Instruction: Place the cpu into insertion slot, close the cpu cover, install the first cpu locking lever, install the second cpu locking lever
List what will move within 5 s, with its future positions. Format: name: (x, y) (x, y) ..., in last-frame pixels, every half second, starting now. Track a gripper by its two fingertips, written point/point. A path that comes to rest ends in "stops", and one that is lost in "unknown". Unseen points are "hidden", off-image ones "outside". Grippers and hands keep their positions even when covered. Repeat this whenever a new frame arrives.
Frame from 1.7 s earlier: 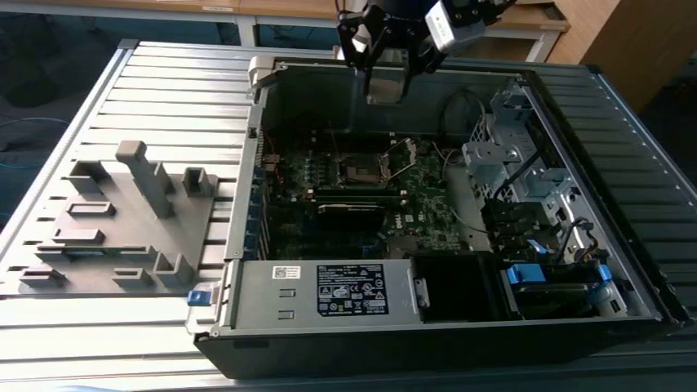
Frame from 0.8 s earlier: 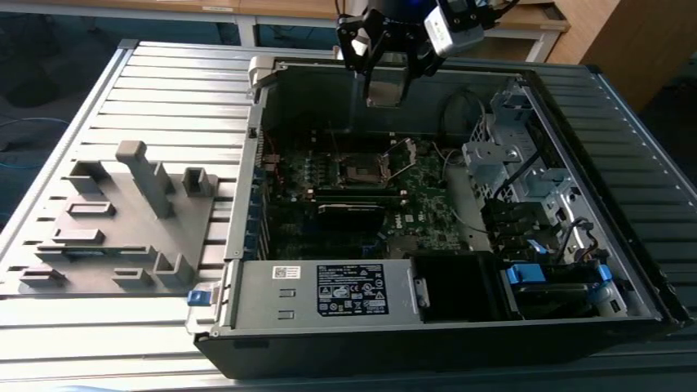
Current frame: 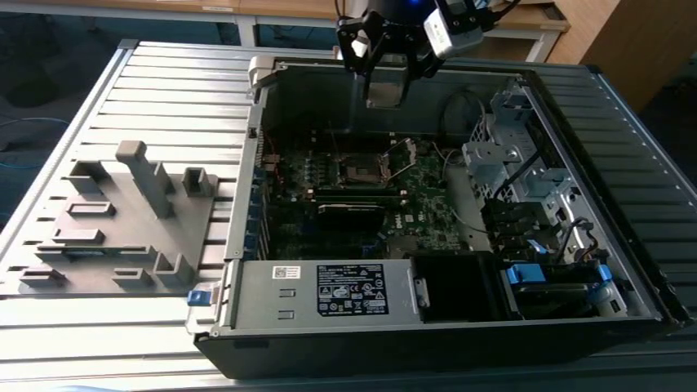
square silver CPU: (383, 95) (383, 97) (383, 99) (383, 101) (382, 103) (382, 108) (381, 111) (381, 113) (380, 116) stops
gripper: (399, 102)/(367, 100) (399, 104)/(367, 102) (399, 104)/(367, 102) (398, 106)/(367, 105) (397, 109)/(366, 108) (397, 113)/(366, 112) (396, 116)/(365, 115) (395, 119)/(365, 118) (395, 120)/(365, 119) (394, 125)/(364, 124) (393, 129)/(364, 128)

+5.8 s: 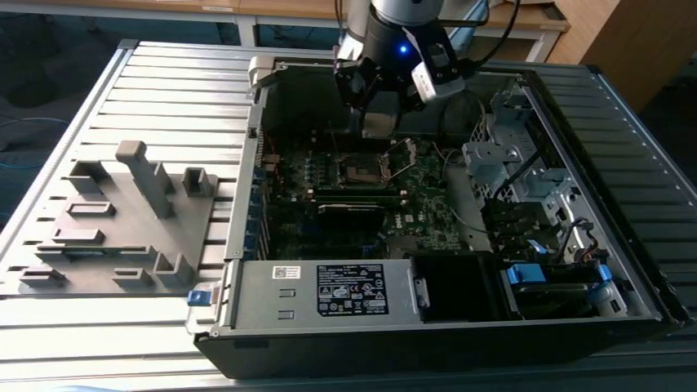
square silver CPU: (378, 125) (378, 130) (377, 131) (377, 133) (376, 137) (376, 140) (376, 141) (376, 143) stops
gripper: (393, 130)/(363, 129) (392, 134)/(363, 133) (392, 134)/(363, 133) (391, 136)/(363, 135) (391, 140)/(362, 139) (390, 144)/(362, 143) (390, 145)/(362, 144) (389, 146)/(362, 146) stops

